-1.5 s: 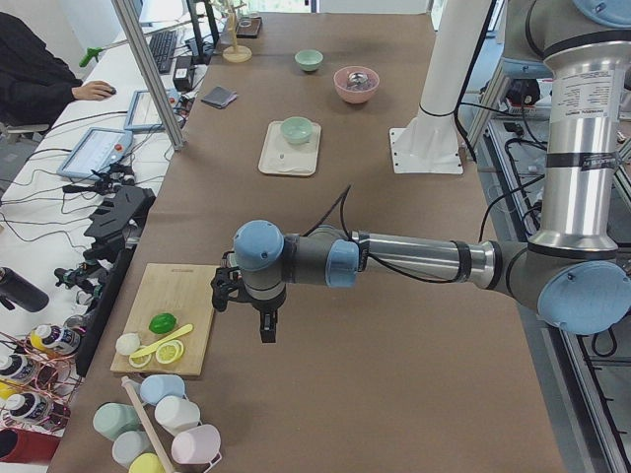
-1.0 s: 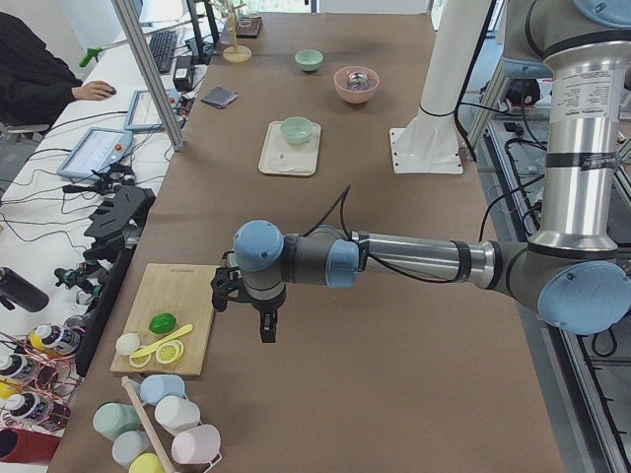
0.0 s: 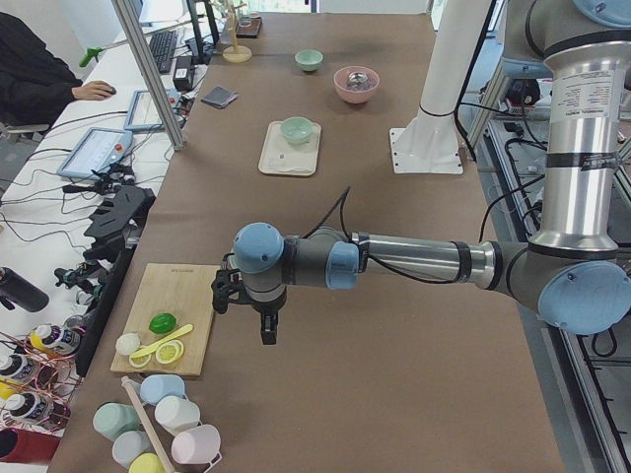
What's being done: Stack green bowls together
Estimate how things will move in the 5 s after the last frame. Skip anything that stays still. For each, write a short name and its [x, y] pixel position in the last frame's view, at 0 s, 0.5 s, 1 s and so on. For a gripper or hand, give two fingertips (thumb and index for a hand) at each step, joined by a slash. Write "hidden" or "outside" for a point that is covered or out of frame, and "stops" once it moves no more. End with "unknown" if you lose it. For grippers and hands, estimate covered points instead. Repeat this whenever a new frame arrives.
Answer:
robot's left gripper: [271, 336]/[273, 300] [271, 336]/[273, 300] [271, 336]/[273, 300] [268, 334]/[270, 298] [240, 315]/[247, 281] [220, 290]/[232, 260] [227, 279]/[239, 252] [238, 281]/[247, 255] [242, 282]/[251, 256] [244, 281]/[250, 267] [246, 282]/[251, 269]
robot's right gripper: [309, 4]/outside [309, 4]/outside [308, 4]/outside [308, 4]/outside [304, 4]/outside [301, 8]/[298, 2] [294, 14]/[293, 8] [296, 22]/[294, 17] [294, 23]/[292, 19] stops

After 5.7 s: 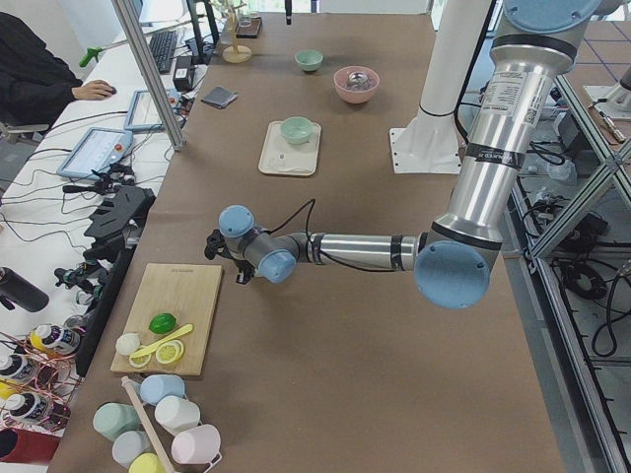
green bowl: [253, 261] hidden hidden [240, 181] [247, 165] [254, 149] [260, 138] [266, 131] [272, 124] [280, 122] [288, 122]
green bowl: [309, 60] [309, 60] [309, 60] [309, 60] [309, 60] [309, 60] [308, 59] [308, 58] [308, 57] [304, 54] [300, 50]
person's hand: [104, 84]/[116, 91] [102, 82]/[111, 89] [74, 89]/[79, 97] [40, 98]/[43, 108] [45, 99]/[47, 108] [49, 100]/[50, 108] [51, 101]/[52, 107] outside outside outside outside
robot's left gripper: [251, 275]/[251, 274] [247, 262]/[247, 261] [236, 220]/[236, 219] [231, 198]/[231, 197] [239, 182]/[239, 180] [256, 158]/[256, 157] [260, 153]/[260, 152] [263, 143]/[263, 142] [274, 135]/[274, 134] [282, 129]/[282, 128] [286, 133]/[286, 132]
robot's right gripper: [291, 24]/[290, 20] [291, 27]/[290, 21] [300, 38]/[298, 30] [313, 46]/[310, 39] [310, 51]/[308, 44] [310, 53]/[308, 46] [310, 53]/[310, 51] [310, 54]/[310, 54] [310, 51]/[310, 51] [306, 45]/[306, 45] [302, 44]/[302, 43]

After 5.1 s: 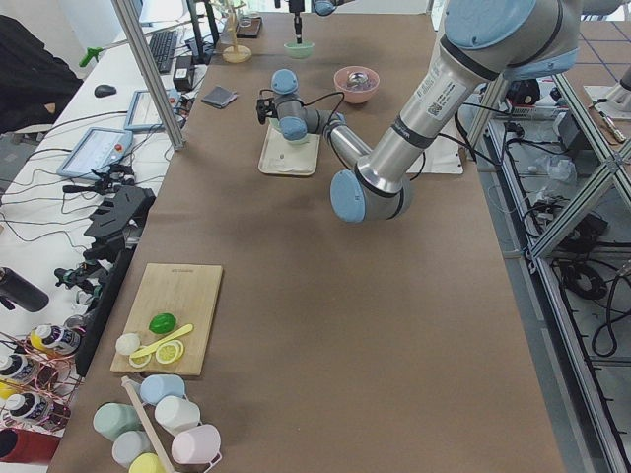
green bowl: [299, 49] [298, 49] [296, 48] [293, 46] [289, 45] [288, 62] [287, 82] [291, 94] [295, 105] [298, 113] [298, 115]
robot's left gripper: [288, 133]/[288, 132] [296, 131]/[296, 130] [297, 132]/[297, 131] [292, 137]/[292, 130] [287, 138]/[284, 117] [270, 143]/[266, 121] [263, 166]/[263, 141] [263, 174]/[263, 149] stops
robot's right gripper: [301, 43]/[301, 43] [300, 43]/[300, 43] [300, 43]/[300, 43] [299, 42]/[299, 42] [294, 39]/[294, 39] [285, 46]/[286, 46] [291, 74]/[291, 74] [297, 93]/[297, 93] [299, 101]/[299, 100] [300, 105]/[300, 104] [300, 107]/[300, 107]

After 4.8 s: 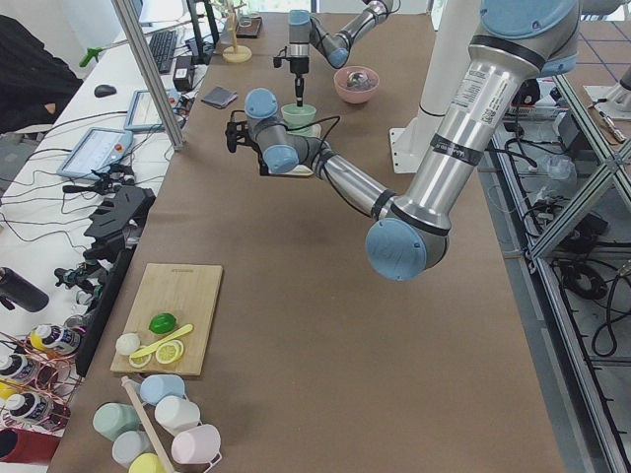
robot's left gripper: [264, 173]/[264, 148] [264, 172]/[263, 148] [264, 172]/[263, 148] [264, 172]/[263, 148] [260, 167]/[260, 142] [240, 178]/[244, 151] [213, 244]/[224, 218] [219, 287]/[233, 261] [232, 320]/[241, 289] [238, 344]/[244, 311] [245, 348]/[249, 314]
robot's right gripper: [301, 106]/[301, 106] [299, 107]/[299, 107] [298, 107]/[299, 107] [296, 104]/[297, 100] [291, 78]/[295, 75] [289, 60]/[292, 53] [297, 38]/[295, 28] [315, 24]/[312, 13] [318, 6]/outside [322, 5]/outside [324, 6]/outside

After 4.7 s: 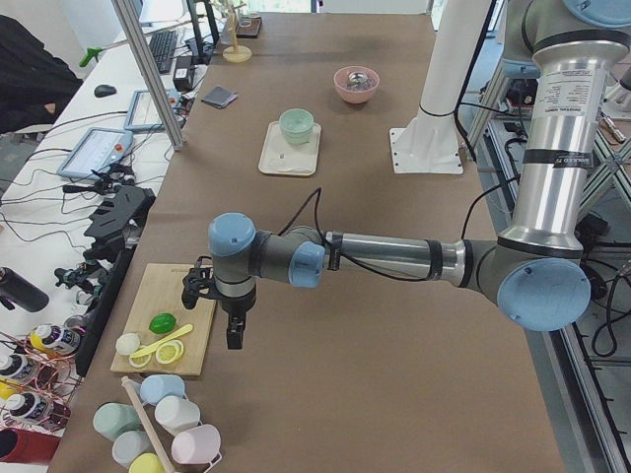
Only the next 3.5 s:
robot's left gripper: [238, 346]/[243, 313] [255, 349]/[257, 314] [258, 337]/[260, 302] stops
robot's right gripper: [323, 5]/outside [324, 7]/outside [320, 10]/[320, 4] [312, 8]/[312, 1] [304, 5]/outside stops

